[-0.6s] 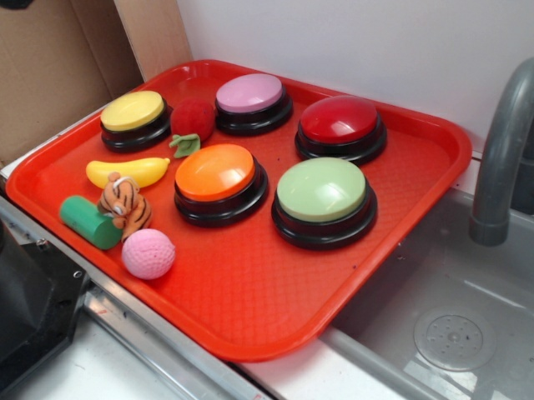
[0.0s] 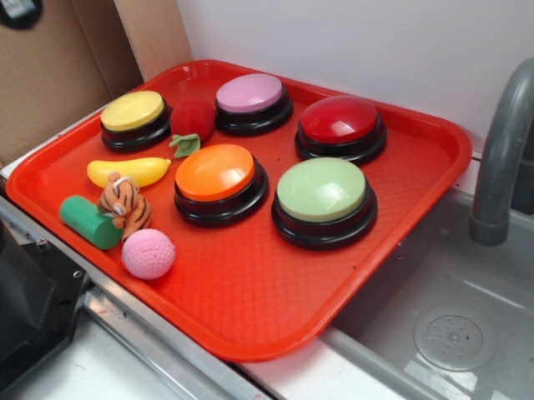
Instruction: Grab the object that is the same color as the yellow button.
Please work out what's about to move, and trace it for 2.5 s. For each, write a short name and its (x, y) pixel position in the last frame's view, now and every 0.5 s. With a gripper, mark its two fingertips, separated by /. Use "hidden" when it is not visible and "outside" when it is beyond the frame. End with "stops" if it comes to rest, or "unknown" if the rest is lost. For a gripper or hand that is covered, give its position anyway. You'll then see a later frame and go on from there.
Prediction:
green cylinder block: (90, 223) (90, 223) (90, 223) (91, 219) (82, 208) (90, 208)
striped plush tiger: (125, 208) (125, 208) (125, 208) (134, 212) (148, 222) (148, 222)
robot's right gripper: outside/(29, 35) (63, 85)/(88, 117) (104, 127)/(112, 164) (144, 154)/(137, 189) (158, 179)/(145, 215) (157, 183)/(148, 209)

